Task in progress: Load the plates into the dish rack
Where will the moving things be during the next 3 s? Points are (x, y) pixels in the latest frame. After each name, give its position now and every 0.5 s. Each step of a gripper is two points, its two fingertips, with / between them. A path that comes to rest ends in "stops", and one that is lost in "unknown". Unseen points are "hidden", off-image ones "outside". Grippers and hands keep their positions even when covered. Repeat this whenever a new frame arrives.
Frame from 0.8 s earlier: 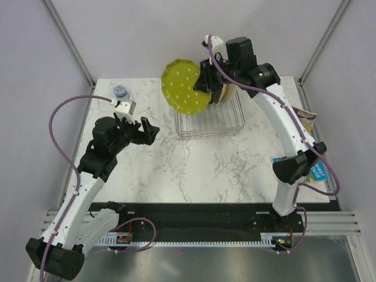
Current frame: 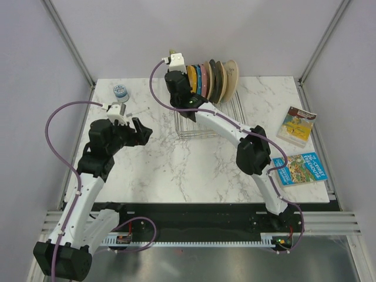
green dotted plate: (176, 74) (179, 76) (180, 78) (182, 79) (183, 83) (186, 86) hidden
robot's right gripper: (180, 76)/(186, 75) (183, 78)/(188, 77) (185, 78)/(190, 78) (185, 80)/(190, 79) (183, 86)/(189, 85) (179, 92)/(192, 88) (183, 66)/(205, 60)

